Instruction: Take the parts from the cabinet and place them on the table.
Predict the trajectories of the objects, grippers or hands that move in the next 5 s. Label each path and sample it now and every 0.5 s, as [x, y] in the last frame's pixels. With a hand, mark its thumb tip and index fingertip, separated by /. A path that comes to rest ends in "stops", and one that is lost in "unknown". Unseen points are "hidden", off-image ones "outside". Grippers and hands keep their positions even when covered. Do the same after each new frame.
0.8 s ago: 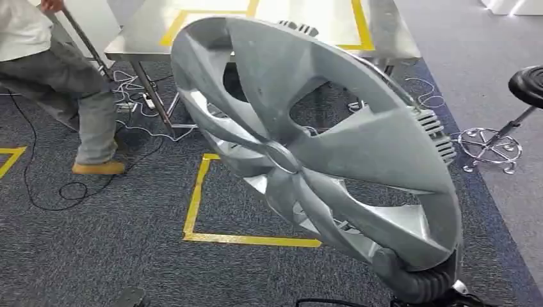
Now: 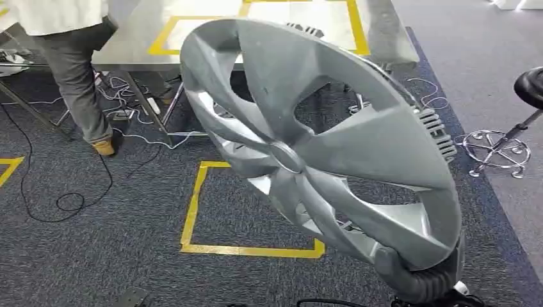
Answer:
silver plastic hubcap: [320, 146] [320, 148] [321, 151] [313, 157] [312, 159] [315, 160] [318, 162] [323, 162] [319, 166] [326, 164] [333, 161]
right robot hand: [385, 251]/[423, 231] [385, 253]/[423, 232] [385, 254]/[423, 234] [381, 258]/[418, 236] [379, 258]/[415, 237] [378, 259]/[415, 237] [380, 260]/[417, 238] [382, 261]/[419, 240] [381, 264]/[418, 242] [382, 263]/[420, 241] [386, 262]/[424, 240]

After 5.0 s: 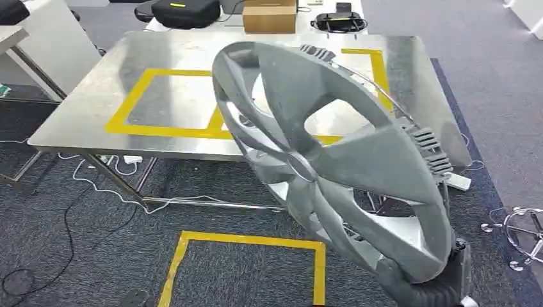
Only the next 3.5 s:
silver plastic hubcap: [333, 161] [319, 165] [322, 164] [341, 162] [399, 159] [457, 156] [399, 141] [299, 142]
right robot hand: [386, 262]/[424, 240] [378, 265]/[416, 241] [380, 267]/[420, 241] [390, 261]/[428, 235] [424, 225]/[439, 201] [458, 188]/[450, 168] [395, 172]/[382, 156] [305, 173]/[288, 157]

